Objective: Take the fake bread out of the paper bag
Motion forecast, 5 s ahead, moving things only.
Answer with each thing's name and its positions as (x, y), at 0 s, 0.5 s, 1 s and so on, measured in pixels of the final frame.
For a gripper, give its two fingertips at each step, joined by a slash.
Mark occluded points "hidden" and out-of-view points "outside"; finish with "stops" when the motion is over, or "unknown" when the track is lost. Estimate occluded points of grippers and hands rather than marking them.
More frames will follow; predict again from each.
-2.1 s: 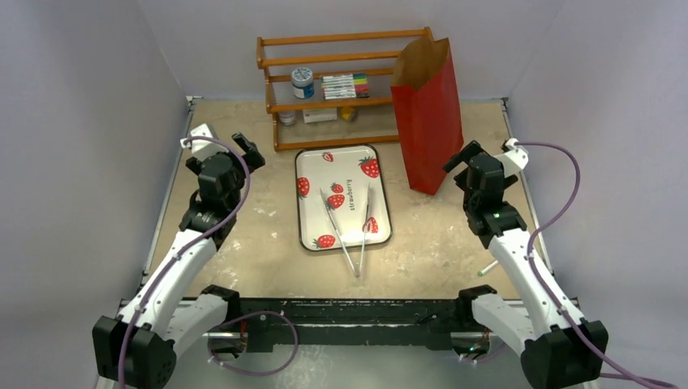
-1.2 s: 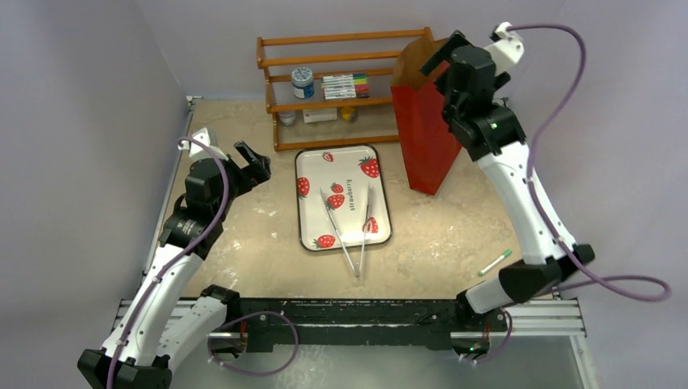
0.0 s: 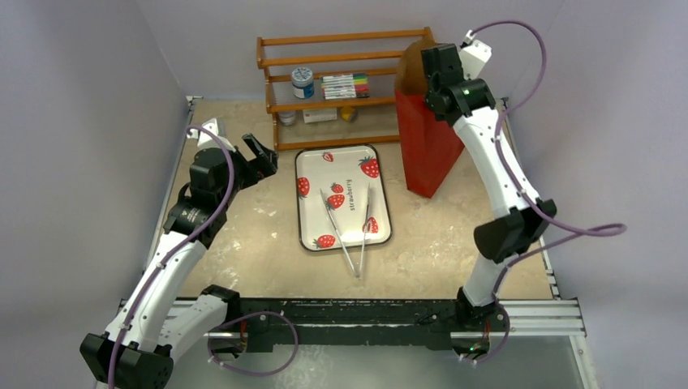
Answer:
red paper bag: (429, 116) (433, 93) (313, 108) (230, 137) (217, 143) (220, 154) (222, 154) (223, 154) (226, 158) (223, 158) (214, 155)
yellow fake bread slice: hidden (435, 102) (315, 129) (236, 154) (220, 158) (216, 168) (220, 170) (221, 170) (228, 171) (228, 172) hidden
orange fake bread roll: hidden (443, 86) (308, 108) (221, 137) (205, 141) (200, 150) hidden hidden hidden hidden hidden
robot's left gripper: (247, 165)/(276, 153) (244, 169)/(270, 152) (194, 172)/(208, 143) (120, 189)/(115, 152) (120, 144)/(135, 103) (171, 136)/(205, 105) (160, 165)/(196, 134) (184, 182)/(219, 158) (189, 174)/(209, 162) (169, 173)/(198, 156) (174, 164)/(175, 164)
robot's right gripper: (443, 97)/(443, 97) (458, 79)/(458, 79) (329, 94)/(329, 94) (240, 117)/(240, 117) (228, 135)/(228, 135) (226, 137)/(226, 137) (231, 140)/(231, 140) (231, 141)/(231, 141) (235, 145)/(235, 145) (236, 146)/(236, 146) (229, 140)/(241, 137)

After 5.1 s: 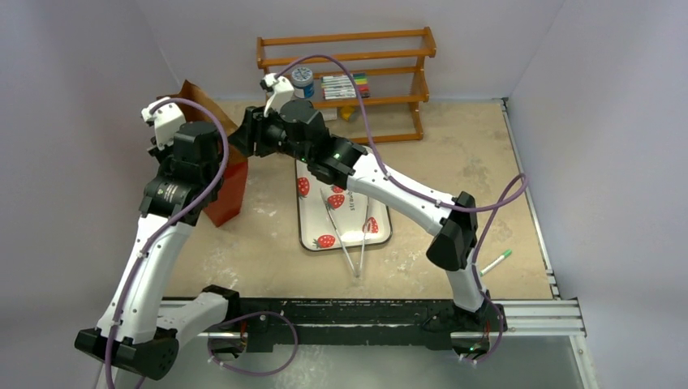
red paper bag: (212, 154) (209, 153) (206, 175) (202, 207) (212, 210) (222, 205) (229, 201) (233, 199) (238, 199) (246, 198) (247, 198)
white strawberry tray: (343, 198) (343, 198) (343, 198) (343, 198) (342, 197) (350, 197) (364, 200) (379, 190) (390, 186) stops
metal tongs: (351, 229) (351, 229) (351, 229) (351, 229) (350, 229) (356, 230) (361, 233) (370, 223) (385, 210) stops
robot's left gripper: (168, 157)/(169, 156) (184, 143)/(185, 142) (223, 176)/(224, 176) (225, 187)/(226, 187) (245, 193)/(246, 193) (253, 190)/(254, 191) (257, 190)/(258, 190) (263, 189)/(264, 189) (267, 189)/(268, 189) (277, 192)/(278, 192) (282, 193)/(283, 193)
robot's right gripper: (229, 138)/(243, 134) (281, 147)/(298, 143) (348, 159)/(365, 160) (377, 175)/(392, 177) (380, 183)/(387, 185) (389, 186)/(390, 186) (410, 202)/(411, 203) (422, 203)/(423, 204) (441, 178)/(455, 192) (434, 163)/(453, 178) (348, 185)/(368, 190)

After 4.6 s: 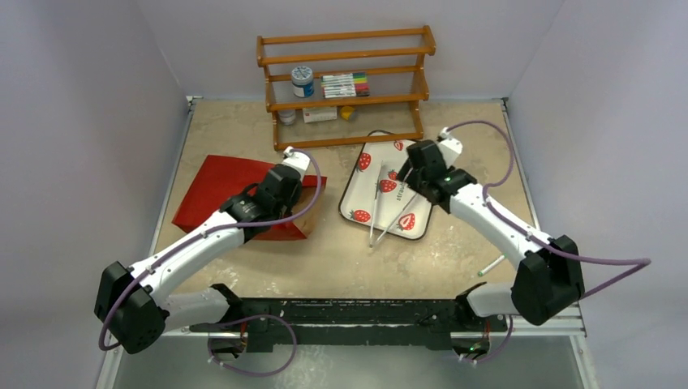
white strawberry tray: (392, 186) (393, 186) (394, 187) (397, 187) (405, 191) (408, 193) stops
metal tongs: (388, 207) (389, 208) (390, 208) (394, 209) (411, 215) (417, 217) stops
robot's right gripper: (404, 174)/(424, 185) (333, 190)/(353, 193) (333, 201)/(350, 203) (347, 208)/(349, 208) (368, 228)/(370, 228) (358, 222)/(380, 223) (364, 204)/(395, 209) (401, 220)/(432, 230) (406, 227)/(437, 237) (406, 226)/(436, 234) (406, 222)/(434, 228)

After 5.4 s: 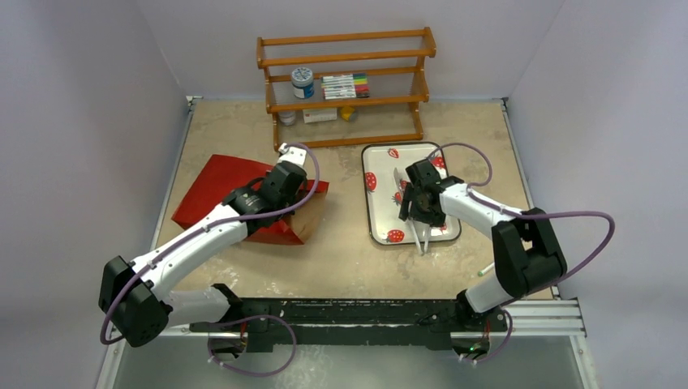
red paper bag: (249, 200) (248, 206) (244, 211) (241, 213) (243, 213) (246, 213) (256, 211) (270, 207) (279, 206) stops
metal tongs: (416, 212) (412, 211) (402, 216) (383, 230) (362, 246) (349, 251) (342, 246) (340, 244) (345, 242) stops
robot's left gripper: (283, 198)/(284, 198) (284, 207)/(284, 207) (280, 213)/(281, 213) (281, 214)/(281, 214) (283, 212)/(284, 212) (285, 212)/(286, 212) (299, 210)/(300, 210) (314, 214)/(314, 214) (325, 217)/(326, 218) (325, 219)/(326, 219) (323, 219)/(328, 223)
robot's right gripper: (406, 219)/(429, 224) (406, 216)/(426, 220) (389, 227)/(407, 229) (380, 239)/(396, 238) (356, 256)/(371, 252) (348, 260)/(364, 256) (340, 257)/(355, 252) (339, 255)/(354, 250) (349, 252)/(364, 246) stops

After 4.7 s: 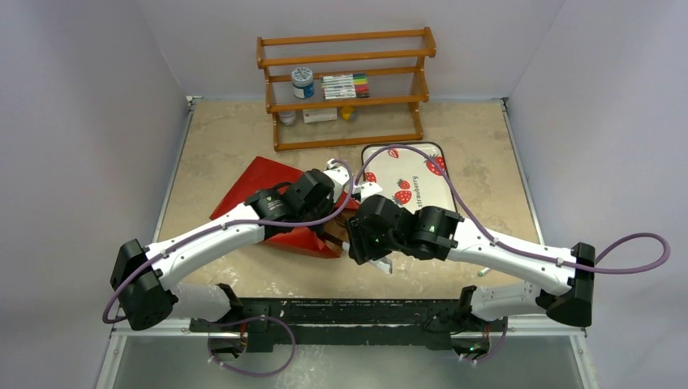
red paper bag: (281, 207) (279, 209) (277, 210) (274, 212) (271, 213) (269, 213) stops
metal tongs: (349, 241) (344, 244) (338, 247) (330, 251) (324, 249) (321, 248) (320, 244) (320, 244) (318, 250) stops
robot's left gripper: (324, 218)/(327, 220) (325, 220)/(326, 221) (319, 224)/(320, 224) (311, 225)/(311, 225) (307, 228)/(308, 228) (307, 227)/(308, 227) (303, 224)/(304, 224) (302, 218)/(303, 218) (300, 216)/(301, 216) (300, 212)/(301, 213) (294, 222)/(305, 223)
robot's right gripper: (352, 252)/(367, 245) (348, 252)/(363, 245) (337, 253)/(351, 246) (331, 261)/(344, 253) (325, 260)/(338, 251) (323, 262)/(335, 252) (323, 256)/(334, 248) (323, 258)/(334, 249) (321, 262)/(334, 251) (319, 262)/(330, 253) (324, 265)/(334, 257)

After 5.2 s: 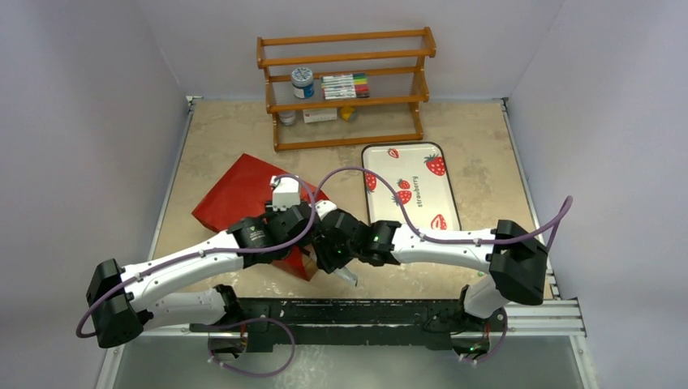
red paper bag: (263, 213) (264, 212) (264, 210) (264, 209) (261, 209) (253, 203) (251, 199) stops
metal tongs: (314, 253) (313, 251) (312, 249) (311, 248) (310, 246) (298, 239) (296, 237) (299, 233) (300, 232) (297, 236) (295, 234)
robot's left gripper: (287, 224)/(303, 224) (266, 193)/(288, 184) (245, 206)/(267, 185) (225, 234)/(244, 209) (222, 258)/(239, 232) (216, 249)/(230, 222) (218, 221)/(225, 199) (216, 213)/(222, 188) stops
robot's right gripper: (320, 265)/(330, 257) (317, 267)/(325, 260) (318, 267)/(327, 260) (319, 259)/(327, 252) (318, 261)/(328, 250) (306, 255)/(316, 245) (302, 252)/(311, 244) (305, 240)/(313, 233) (308, 251)/(316, 244) (302, 253)/(312, 242) (300, 253)/(310, 242)

